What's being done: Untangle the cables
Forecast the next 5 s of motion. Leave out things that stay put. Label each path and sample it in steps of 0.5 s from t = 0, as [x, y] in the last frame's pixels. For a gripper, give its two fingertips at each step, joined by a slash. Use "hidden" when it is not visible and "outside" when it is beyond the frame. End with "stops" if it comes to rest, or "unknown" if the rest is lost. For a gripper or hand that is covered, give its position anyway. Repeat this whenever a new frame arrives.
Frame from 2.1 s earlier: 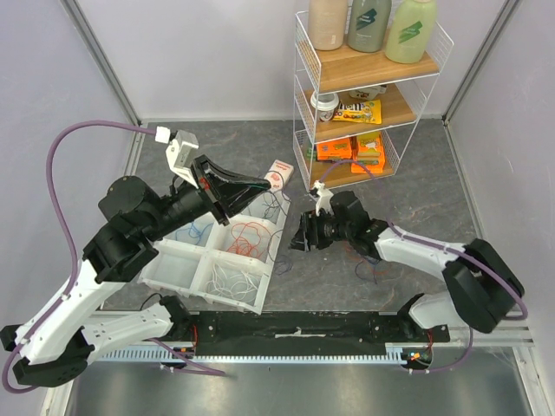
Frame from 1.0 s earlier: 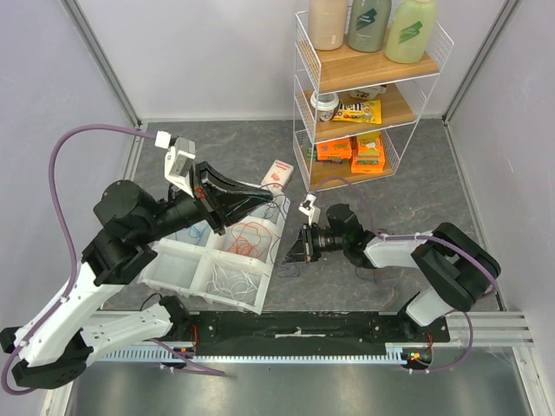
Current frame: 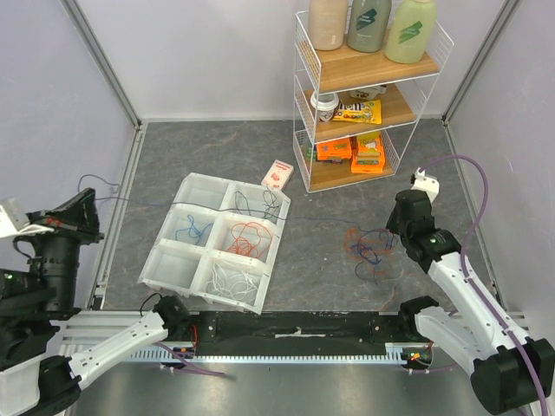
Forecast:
purple cable: [217, 211] [211, 223] [308, 251] [315, 252] [318, 258] [315, 268] [311, 279] [308, 289] [308, 297] [302, 286] [264, 204]
robot's left gripper: [92, 187]/[92, 187] [128, 176]/[128, 176] [291, 222]/[291, 222] [310, 227]/[310, 227] [319, 230]/[320, 231] [322, 232]/[324, 234] [302, 245]/[314, 252] [282, 256]/[300, 263] [300, 276]/[320, 294] [303, 290]/[307, 295] [262, 183]/[262, 183]
robot's right gripper: [396, 217]/[396, 217] [367, 206]/[367, 206] [310, 210]/[310, 210] [303, 208]/[303, 208] [300, 208]/[300, 208] [299, 207]/[299, 207] [304, 223]/[304, 223] [300, 247]/[309, 247] [338, 220]/[362, 223] [350, 216]/[375, 219] [350, 217]/[375, 219]

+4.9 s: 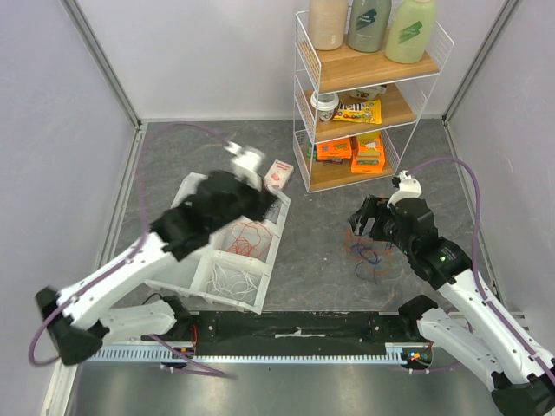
purple cable: [271, 209] [210, 164] [207, 179] [207, 189] [203, 196] [203, 196] [203, 196] [203, 196] [203, 196] hidden [203, 196]
orange cable: [365, 250] [365, 250] [365, 250] [365, 250] [365, 250] [320, 260] [315, 261] [316, 259] [309, 247] [259, 200] [161, 170]
purple cable: [370, 252] [370, 252] [370, 252] [370, 252] [370, 252] [328, 264] [324, 264] [323, 264] [326, 260] [335, 250] [342, 249]
dark blue cable: [369, 257] [369, 257] [369, 257] [369, 257] [369, 257] [331, 269] [327, 268] [327, 267] [328, 258] [337, 243] [349, 244]
robot's left gripper: [278, 199]/[278, 199] [209, 156]/[209, 156] [205, 177]/[205, 177] [195, 183]/[204, 165] [243, 209]/[258, 205] [285, 250]/[299, 255] [298, 241]/[309, 243] [292, 251]/[298, 253] [290, 226]/[290, 226] [229, 181]/[229, 181] [155, 146]/[155, 146]
robot's right gripper: [350, 217]/[375, 219] [352, 217]/[378, 219] [354, 219]/[379, 220] [355, 220]/[382, 223] [380, 234]/[403, 243] [322, 253]/[335, 252] [320, 249]/[334, 248] [317, 254]/[327, 254] [332, 254]/[332, 254] [346, 241]/[346, 241] [364, 247]/[384, 254]

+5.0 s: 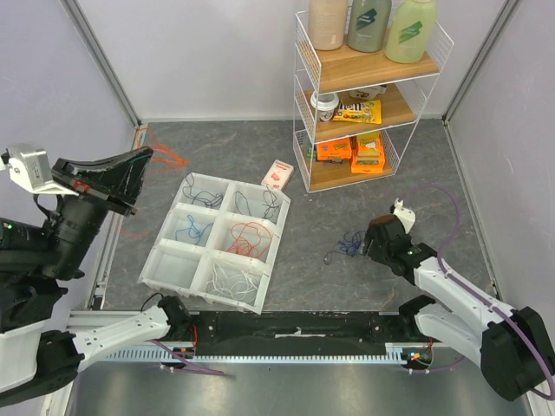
orange cable: [158, 169] [186, 180] [213, 190] [234, 209] [243, 236] stops
purple cable: [343, 249] [342, 248] [341, 247] [341, 247] [341, 247] [338, 248] [334, 247] [328, 246] [333, 247] [331, 250] [320, 262]
dark blue cable: [349, 244] [349, 244] [348, 243] [348, 243] [348, 243] [344, 243] [339, 245] [334, 245] [334, 247] [332, 251] [323, 265]
robot's left gripper: [155, 145]/[155, 145] [192, 151]/[192, 151] [209, 158]/[209, 158] [222, 170]/[222, 170] [233, 216]/[233, 216] [224, 234]/[234, 234] [236, 220]/[255, 221] [288, 252]/[307, 258] [314, 246]/[326, 252] [320, 248]/[320, 248] [316, 244]/[316, 244]
robot's right gripper: [364, 247]/[384, 254] [355, 244]/[378, 249] [354, 244]/[377, 248] [354, 243]/[377, 248] [354, 244]/[377, 248] [351, 245]/[374, 249] [338, 251]/[354, 251] [335, 251]/[344, 251] [340, 245]/[356, 246] [337, 242]/[360, 243] [320, 252]/[341, 250]

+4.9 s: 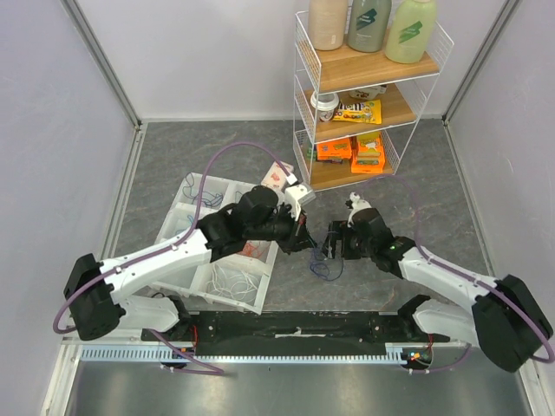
purple cable: [322, 263] [301, 257] [273, 252] [270, 241] [267, 241] [265, 234] [261, 219] [240, 213] [230, 210] [193, 201] [132, 193]
dark blue cable: [324, 265] [307, 267] [278, 277] [280, 268] [279, 264] [293, 249] [328, 224] [330, 228] [333, 225] [341, 228] [363, 238]
robot's left gripper: [316, 244]/[316, 244] [309, 245]/[309, 245] [258, 226]/[258, 226] [263, 227]/[263, 227] [257, 228]/[257, 228] [247, 225]/[247, 225] [202, 208]/[202, 208] [182, 198]/[182, 198] [170, 195]/[170, 195] [156, 190]/[156, 190] [117, 185]/[117, 185]
robot's right gripper: [321, 250]/[343, 249] [328, 249]/[338, 249] [331, 242]/[346, 242] [279, 290]/[290, 272] [292, 270]/[292, 270] [309, 251]/[309, 251] [358, 237]/[358, 237] [364, 240]/[364, 240] [365, 239]/[365, 239] [367, 237]/[367, 237] [375, 237]/[375, 237]

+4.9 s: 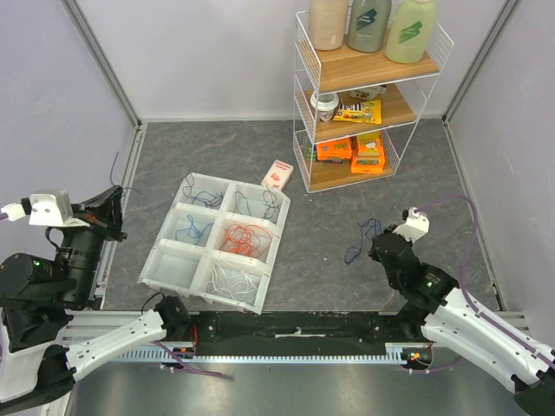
purple cable: [120, 184] [169, 221] [207, 198] [206, 194] [205, 192] [206, 195] [205, 194] [205, 196] [205, 196] [205, 196] hidden
dark blue cable: [363, 238] [362, 237] [360, 237] [352, 238] [342, 221] [334, 237] [327, 242] [322, 231] [311, 227] [294, 221] [293, 224]
robot's left gripper: [121, 185]/[121, 185] [168, 179]/[168, 179] [196, 158]/[196, 158] [190, 156]/[190, 156] [191, 161]/[191, 161] [192, 191]/[192, 191] [198, 183]/[198, 183] [207, 189]/[212, 186] [210, 190]/[231, 179] [262, 199]/[278, 200] [284, 199]/[293, 205]
robot's right gripper: [375, 237]/[375, 237] [375, 238]/[375, 238] [372, 238]/[372, 238] [364, 237]/[364, 237] [356, 223]/[356, 223] [357, 229]/[357, 229] [348, 224]/[348, 224] [333, 222]/[333, 222] [325, 224]/[325, 224] [307, 214]/[307, 214] [303, 211]/[303, 211]

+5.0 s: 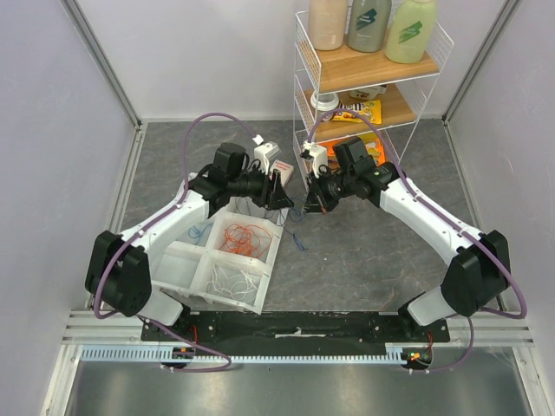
dark blue cable: [293, 224] [294, 220] [294, 211] [292, 200] [280, 175] [274, 180] [274, 189] [274, 190] [274, 191] [275, 192] [285, 185]
robot's left gripper: [285, 199]/[293, 205] [288, 200]/[288, 200] [297, 195]/[297, 195] [286, 179]/[286, 179] [268, 149]/[268, 149] [263, 161]/[263, 161] [264, 165]/[264, 165] [265, 167]/[265, 167] [268, 169]/[268, 169] [268, 174]/[268, 174] [261, 177]/[261, 177]
robot's right gripper: [303, 211]/[303, 211] [306, 208]/[306, 208] [321, 195]/[321, 195] [344, 212]/[344, 212] [313, 217]/[324, 210] [304, 201]/[316, 192] [289, 196]/[297, 190] [286, 200]/[294, 193] [287, 201]/[295, 193] [287, 194]/[289, 191] [334, 182]/[334, 182]

